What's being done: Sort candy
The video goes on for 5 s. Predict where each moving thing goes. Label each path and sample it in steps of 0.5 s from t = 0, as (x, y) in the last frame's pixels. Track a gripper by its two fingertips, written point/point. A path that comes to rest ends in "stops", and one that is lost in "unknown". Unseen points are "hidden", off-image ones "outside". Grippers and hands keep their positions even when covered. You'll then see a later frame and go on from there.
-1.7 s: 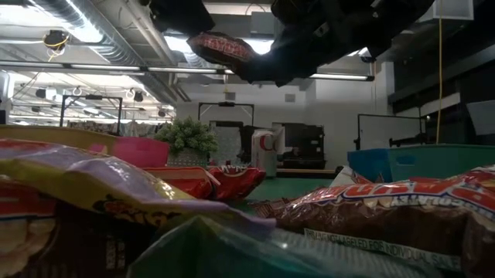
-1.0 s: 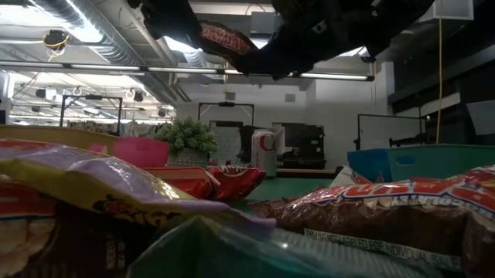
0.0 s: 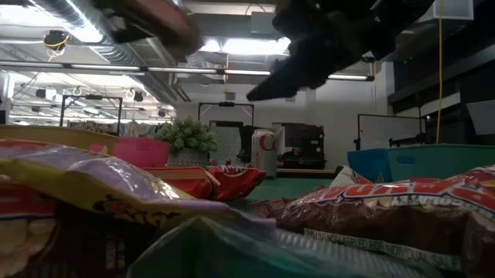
red KitKat bar: (230, 182) (230, 182) (230, 182) (231, 182) (226, 177) (220, 162) (192, 99) (169, 62) (163, 51) (162, 47) (151, 65)
robot's left gripper: (127, 6)/(127, 5) outside outside outside (25, 28)/(23, 2) (80, 36)/(83, 15) (148, 6)/outside (147, 7)/outside (143, 27)/(133, 17) (142, 32)/(137, 26) (143, 33)/(143, 33)
robot's right gripper: (257, 87)/(248, 94) (268, 94)/(255, 102) (281, 79)/(260, 91) (269, 132)/(244, 132) (264, 190)/(245, 181) (254, 176)/(252, 175) (215, 104)/(214, 104) (193, 70)/(193, 71) (187, 57)/(187, 58) (184, 49)/(184, 50) (185, 48)/(185, 59)

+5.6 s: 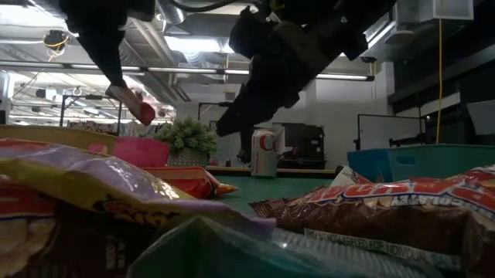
small yellow candy packet: (215, 188) (215, 188) (213, 188) (213, 188) (249, 112) (318, 115) (366, 134) hidden hidden hidden hidden
robot's left gripper: (120, 88)/(120, 88) (127, 94)/(130, 95) (134, 94)/(137, 94) (138, 93)/(142, 94) (145, 92)/(150, 91) (152, 89)/(157, 87) (184, 65)/(188, 59) (194, 47)/(195, 37) (199, 37)/(200, 20) (177, 89)/(173, 67) (170, 106)/(167, 85)
robot's right gripper: (221, 123)/(219, 130) (229, 176)/(223, 177) (218, 191)/(215, 189) (219, 188)/(219, 188) (265, 115)/(265, 115) (334, 106)/(334, 106) (391, 130)/(390, 130) (398, 131)/(396, 129) stops

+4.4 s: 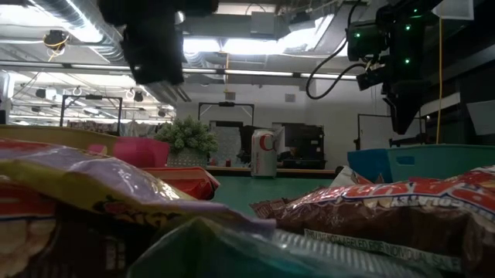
thin dark candy bar: hidden hidden hidden hidden hidden hidden hidden (123, 74) (77, 86) hidden hidden
robot's left gripper: (179, 78)/(175, 55) (170, 104)/(167, 84) (157, 179)/(147, 160) (153, 206)/(135, 208) (147, 209)/(135, 214) (156, 204)/(150, 206) (239, 121)/(241, 116) (140, 86)/(134, 85) (71, 100)/(59, 103) (70, 110)/(53, 118) (121, 105)/(115, 105)
robot's right gripper: (400, 132)/(396, 129) (400, 132)/(396, 129) (400, 132)/(396, 129) (399, 132)/(395, 129) (400, 132)/(396, 129) (402, 122)/(397, 122) (386, 106)/(381, 115) (392, 95)/(379, 106) (406, 52)/(376, 71) (458, 34)/(407, 58) (444, 92)/(397, 101)

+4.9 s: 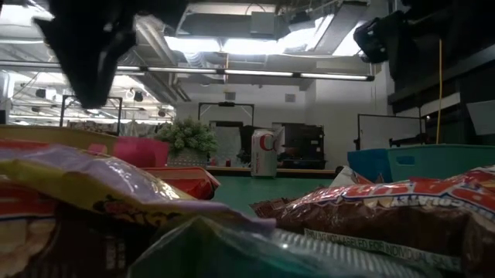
orange candy in clear wrapper: hidden hidden hidden (433, 178) (444, 119) hidden hidden hidden hidden hidden hidden
robot's left gripper: (95, 108)/(83, 111) (199, 85)/(203, 68) (231, 68)/(239, 43) (239, 68)/(250, 48) (241, 66)/(253, 46) (244, 64)/(256, 43) stops
robot's right gripper: (451, 61)/(398, 77) (442, 168)/(398, 166) (432, 214)/(388, 206) (422, 213)/(406, 210) (432, 156)/(431, 156) outside outside outside (486, 37)/(433, 62) outside/(467, 178) outside/(488, 229)

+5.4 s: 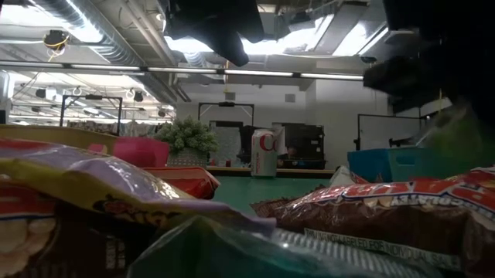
shiny red candy packet: (472, 184) (472, 184) (472, 184) (472, 184) (472, 184) (472, 184) (472, 184) (471, 180) (470, 177) (465, 166) (457, 95)
robot's left gripper: (246, 63)/(259, 41) (246, 63)/(259, 41) (246, 62)/(259, 41) (247, 62)/(259, 40) (247, 62)/(259, 40) (250, 60)/(263, 36) (254, 56)/(268, 31) (257, 54)/(272, 28) stops

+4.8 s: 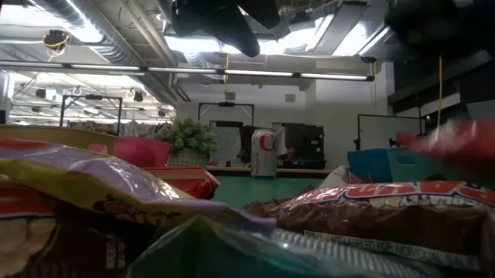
shiny red candy packet: (459, 145) (452, 19) (433, 91) (434, 124) hidden (410, 163) stops
red wrapped candy bar: (170, 184) (170, 184) (170, 184) (170, 184) (170, 184) (171, 184) (173, 185) (175, 163) (181, 96) (185, 61) (175, 87)
purple and yellow candy packet: (112, 185) (112, 185) (112, 185) (112, 185) (112, 185) (117, 187) (135, 191) (154, 192) (161, 193) stops
robot's left gripper: (259, 52)/(274, 26) (259, 52)/(274, 26) (259, 52)/(274, 26) (245, 44)/(255, 3) (200, 65)/(182, 22) (207, 188)/(194, 196) (200, 205)/(192, 212) (199, 189)/(199, 190) (239, 74)/(239, 73) (212, 56)/(212, 55) (196, 88)/(196, 88)
robot's right gripper: outside (474, 26)/(473, 26) (438, 93)/(438, 93) (447, 124)/(447, 124) (458, 129)/(438, 121) (459, 130)/(437, 121) (459, 130)/(437, 121) (458, 128)/(436, 120) (450, 116)/(429, 110) (445, 115)/(424, 109) (449, 116)/(428, 110)

